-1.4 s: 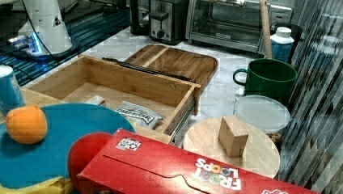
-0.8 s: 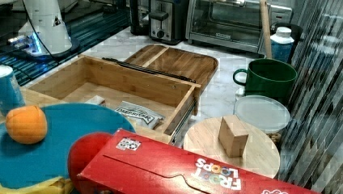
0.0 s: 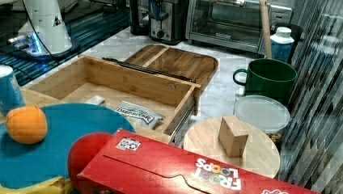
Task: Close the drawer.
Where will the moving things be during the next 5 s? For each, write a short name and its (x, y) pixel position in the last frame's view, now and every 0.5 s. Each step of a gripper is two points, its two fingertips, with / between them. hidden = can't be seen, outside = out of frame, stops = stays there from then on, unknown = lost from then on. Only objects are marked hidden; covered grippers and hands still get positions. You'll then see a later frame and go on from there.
wooden drawer with black handle: (116, 100) (116, 100) (116, 100) (116, 100) (111, 105) (102, 113) (91, 123) (74, 139) (61, 151) stops
black robot gripper: (155, 18)/(158, 18) (158, 40)/(161, 40) (155, 54)/(159, 54) (153, 68)/(156, 68) (144, 73)/(147, 73) (135, 79)/(139, 79) (128, 87)/(131, 87) (119, 101)/(122, 101) (110, 113)/(114, 113) (111, 113)/(115, 113) (113, 114)/(116, 114)

